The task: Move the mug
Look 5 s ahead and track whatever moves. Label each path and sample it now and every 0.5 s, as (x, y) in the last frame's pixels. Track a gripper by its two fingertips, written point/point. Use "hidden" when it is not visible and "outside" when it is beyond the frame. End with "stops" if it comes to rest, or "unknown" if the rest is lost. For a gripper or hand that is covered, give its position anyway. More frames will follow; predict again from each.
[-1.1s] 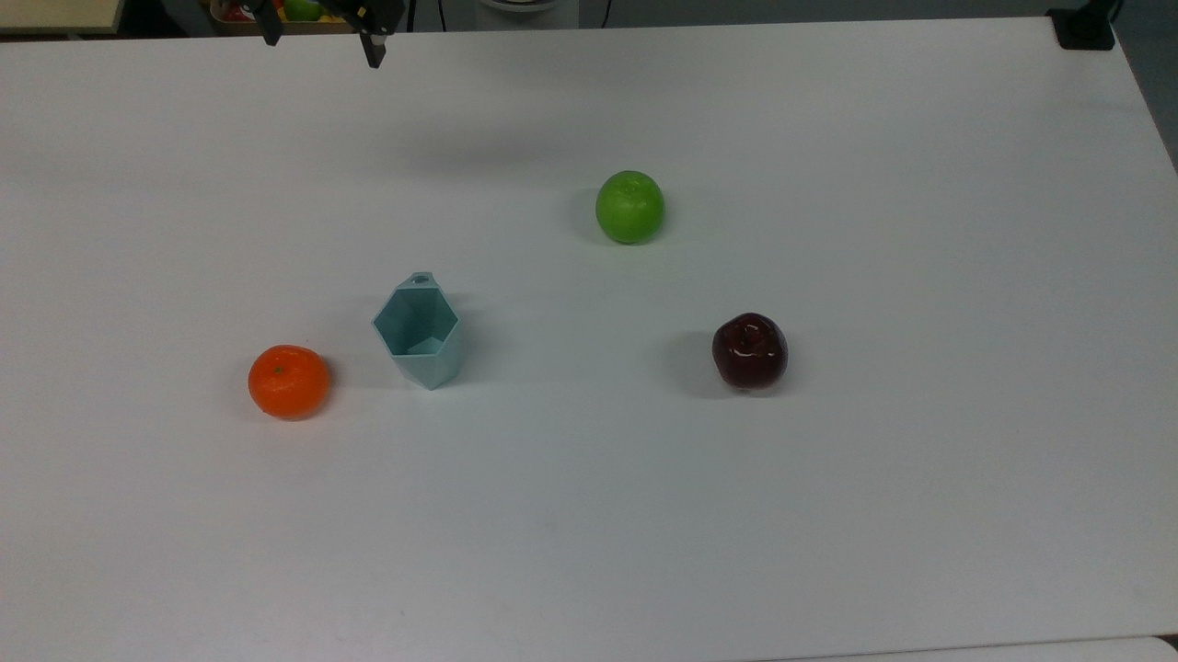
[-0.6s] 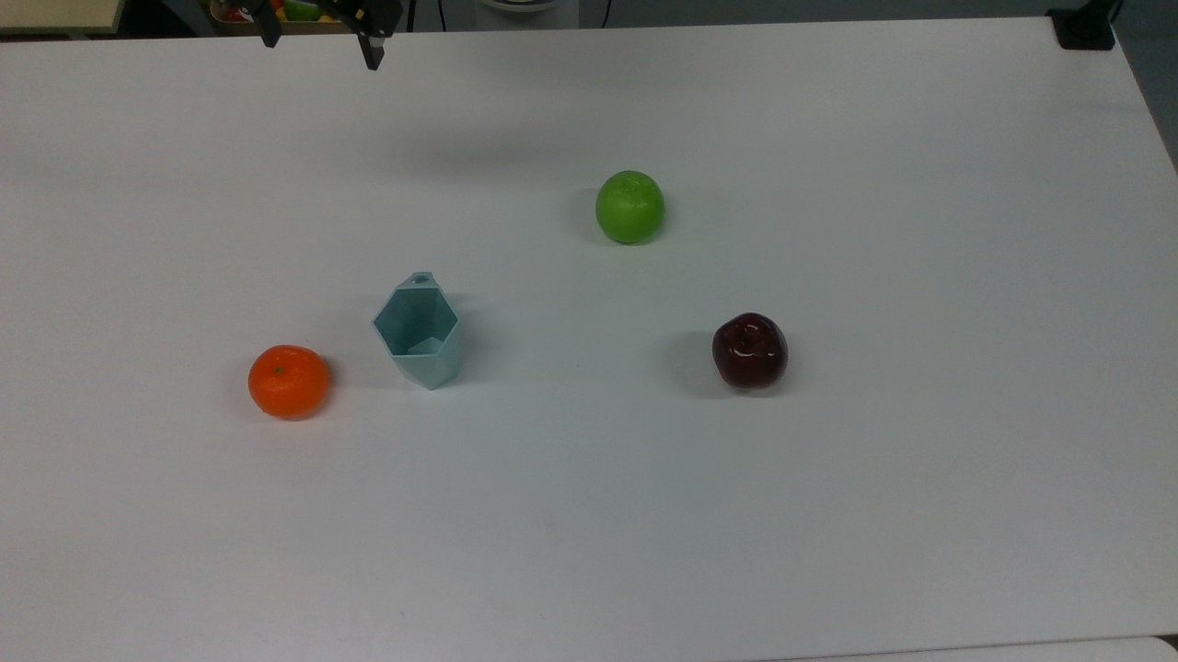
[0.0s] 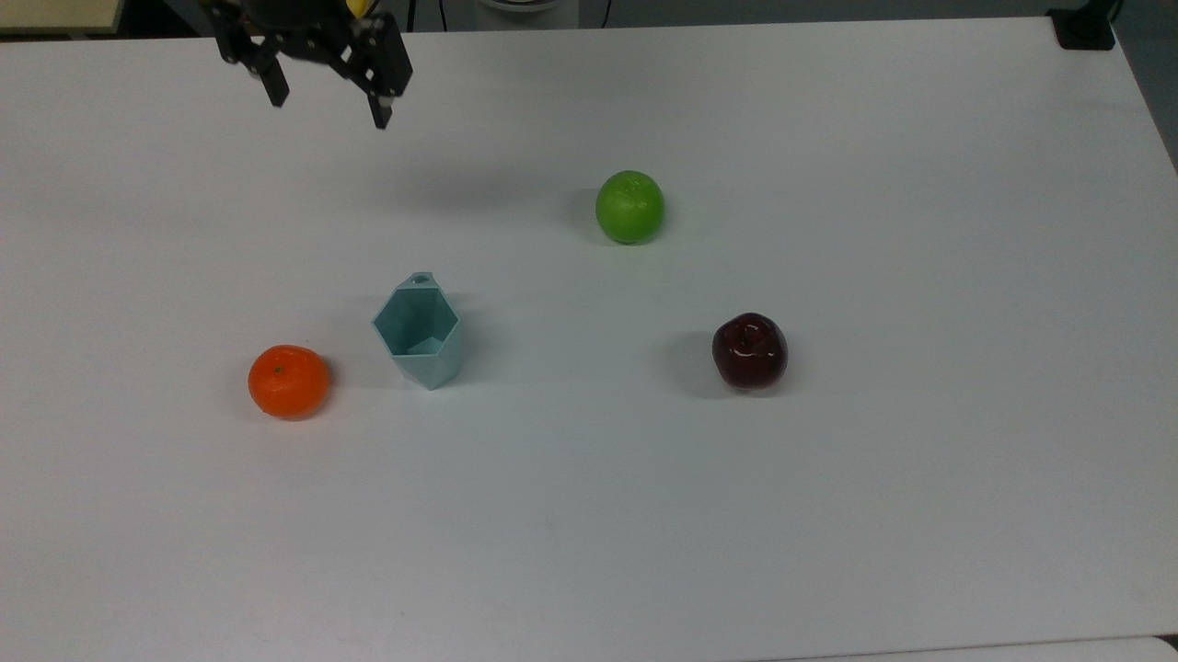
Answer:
teal hexagonal mug: (421, 331) (421, 331) (421, 331) (421, 331) (421, 331) (421, 333) (419, 346) (418, 349) (418, 340) (412, 299) (414, 244)
gripper: (289, 106)/(381, 125) (318, 177)/(406, 194) (383, 248)/(469, 254) (381, 256)/(466, 262) (385, 274)/(467, 279) (404, 286)/(453, 290) (418, 289)/(442, 290) (420, 289)/(440, 290) (422, 287)/(442, 288) (414, 235)/(435, 237) (418, 180)/(437, 181)

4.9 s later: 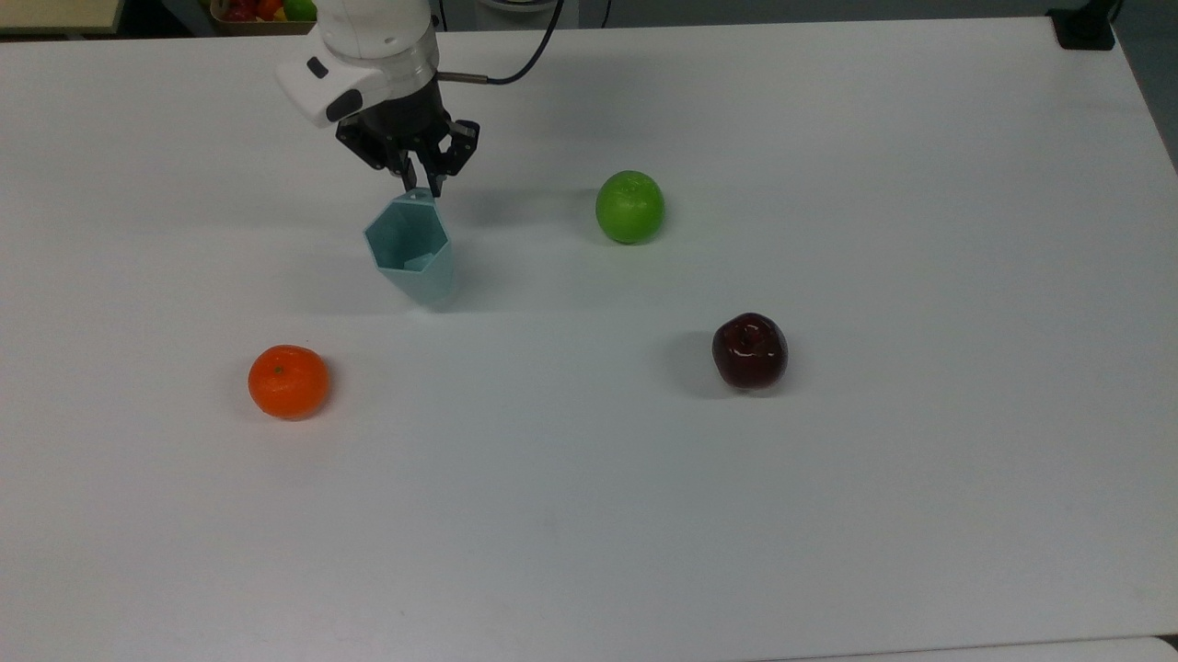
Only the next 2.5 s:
teal hexagonal mug: (412, 248) (423, 221) stops
gripper: (416, 187)/(435, 188) (427, 163)/(446, 165) (428, 165)/(447, 166) (408, 158)/(464, 164) (345, 116)/(430, 127) (269, 48)/(358, 65)

